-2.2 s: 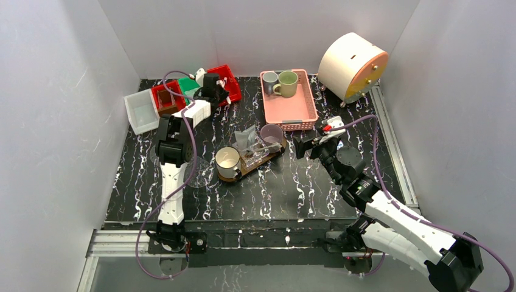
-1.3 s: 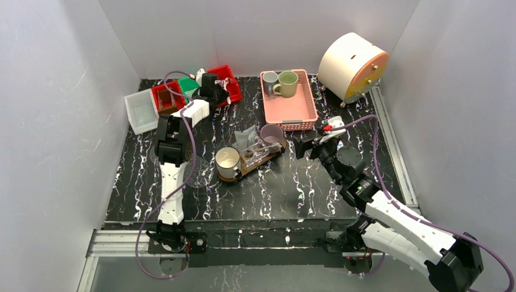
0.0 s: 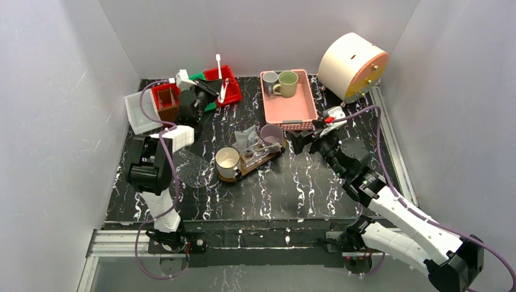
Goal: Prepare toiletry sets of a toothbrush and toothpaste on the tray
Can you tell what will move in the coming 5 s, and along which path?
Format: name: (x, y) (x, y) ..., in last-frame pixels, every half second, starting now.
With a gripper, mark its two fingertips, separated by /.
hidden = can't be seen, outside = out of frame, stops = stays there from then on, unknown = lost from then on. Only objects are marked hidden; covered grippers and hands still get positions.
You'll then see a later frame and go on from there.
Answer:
white toothbrush: (220, 76) (215, 74) (228, 82) (237, 89) (242, 97) (246, 104) (251, 114) (256, 124) (259, 134) (255, 142) (252, 145)
robot's left gripper: (220, 80)/(221, 79) (214, 80)/(215, 80) (221, 90)/(223, 91) (235, 103)/(237, 105) (239, 107)/(242, 109) (240, 110)/(242, 112) (227, 104)/(244, 117) (219, 101)/(243, 117) (199, 99)/(225, 106) (177, 115)/(206, 116) (165, 128)/(195, 128)
robot's right gripper: (289, 131)/(312, 120) (278, 118)/(300, 105) (263, 106)/(283, 92) (252, 88)/(270, 78) (248, 83)/(261, 77) (251, 80)/(254, 79) (253, 80)/(256, 77) (258, 88)/(260, 84) (257, 120)/(259, 115) (254, 139)/(254, 134) (250, 148)/(249, 143)

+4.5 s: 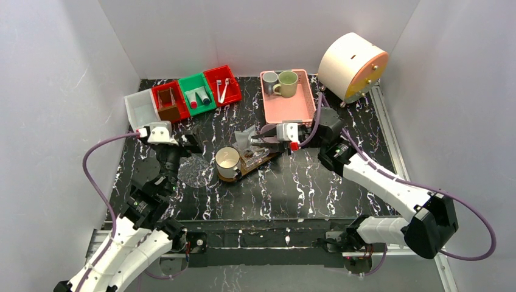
white toothbrush: (255, 142) (252, 146) (249, 149) (248, 152) stops
robot's right gripper: (251, 143)/(251, 138) (248, 149)/(247, 144) (246, 151)/(245, 146) (246, 154)/(245, 150) (246, 154)/(245, 150) (246, 153)/(246, 149) (246, 156)/(246, 152) (247, 160)/(246, 150) (249, 165)/(248, 149) (254, 160)/(256, 135) (263, 117)/(281, 97)

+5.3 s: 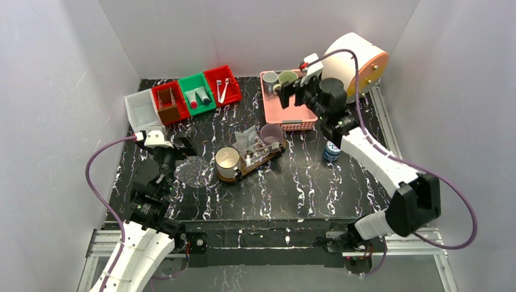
green mug: (286, 84) (286, 84) (286, 84) (286, 84) (287, 88) (288, 96) (290, 105) (291, 106) (292, 106) (283, 92) (267, 87)
robot's left gripper: (163, 130)/(191, 129) (164, 130)/(192, 129) (167, 130)/(195, 129) (169, 130)/(197, 129) (171, 129)/(198, 129) (171, 129)/(198, 129) (172, 128)/(199, 129) (173, 129)/(200, 129) (176, 119)/(203, 117) (194, 107)/(217, 104) (211, 96)/(232, 91)
robot's right gripper: (276, 90)/(297, 79) (291, 81)/(309, 83) (292, 78)/(302, 83) (291, 81)/(299, 85) (298, 88)/(298, 88) (302, 95)/(302, 95) (301, 101)/(302, 101) (301, 102)/(302, 102) (302, 98)/(303, 98) (294, 75)/(295, 75) (276, 79)/(277, 79)

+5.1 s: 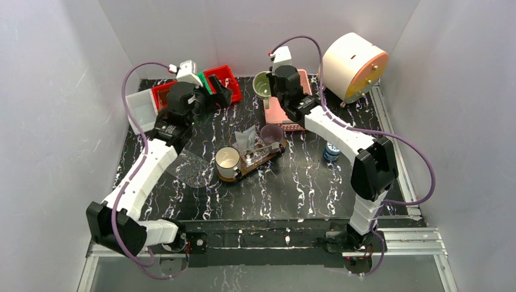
green mug: (264, 86) (252, 85) (246, 87) (241, 90) (229, 100) (208, 113) (184, 125) (169, 137) (167, 145) (166, 149) (165, 150)
robot's left gripper: (211, 97)/(232, 91) (227, 94)/(243, 91) (230, 88)/(241, 85) (230, 89)/(232, 89) (217, 99)/(219, 99) (184, 109)/(187, 109) (168, 119)/(170, 119) (157, 140)/(159, 140) (157, 142)/(159, 142) (156, 145)/(158, 146) (141, 141)/(157, 144)
robot's right gripper: (276, 79)/(277, 79) (263, 78)/(264, 77) (256, 81)/(258, 81) (251, 84)/(252, 83) (242, 85)/(256, 82) (256, 94)/(274, 90) (273, 122)/(293, 116) (277, 135)/(296, 128) stops

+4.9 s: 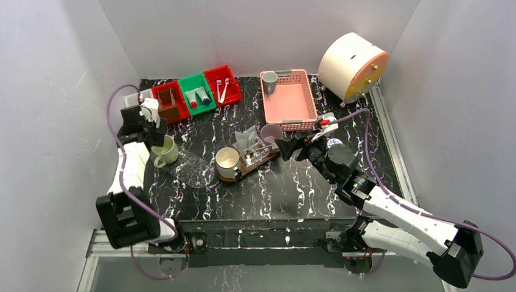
robot's left gripper: (133, 136)/(156, 139) (140, 138)/(157, 127) (160, 144)/(168, 136) (166, 138)/(171, 133) (168, 140)/(170, 138) (166, 141)/(167, 140) (166, 142)/(167, 140) (168, 142)/(170, 141) (167, 147)/(173, 142) (158, 130)/(171, 122) (166, 128)/(192, 122)
robot's right gripper: (276, 138)/(296, 131) (276, 138)/(296, 132) (276, 138)/(296, 131) (276, 139)/(297, 133) (276, 139)/(297, 132) (277, 138)/(297, 132) (277, 138)/(297, 132) (277, 138)/(298, 132) (277, 137)/(298, 131) (276, 131)/(299, 124) (273, 106)/(296, 101)

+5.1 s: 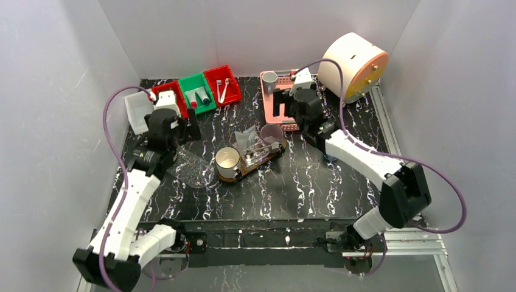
small grey mug: (270, 82) (270, 82) (270, 82) (270, 82) (271, 82) (274, 87) (278, 93) (279, 94) (280, 94) (283, 93) (285, 92)
robot's left gripper: (167, 130)/(194, 125) (159, 138)/(186, 132) (160, 140)/(188, 134) (162, 139)/(189, 134) (163, 139)/(190, 134) (163, 140)/(190, 135) (163, 140)/(190, 135) (163, 140)/(190, 135) (163, 140)/(190, 135) (165, 139)/(192, 134) (175, 123)/(200, 116)
robot's right gripper: (275, 100)/(298, 96) (276, 80)/(296, 79) (272, 92)/(288, 91) (267, 87)/(280, 87) (272, 87)/(277, 87) (276, 91)/(279, 91) (282, 99)/(284, 99) (282, 101)/(286, 100) (282, 102)/(286, 101) (284, 102)/(286, 101) (289, 91)/(292, 90)

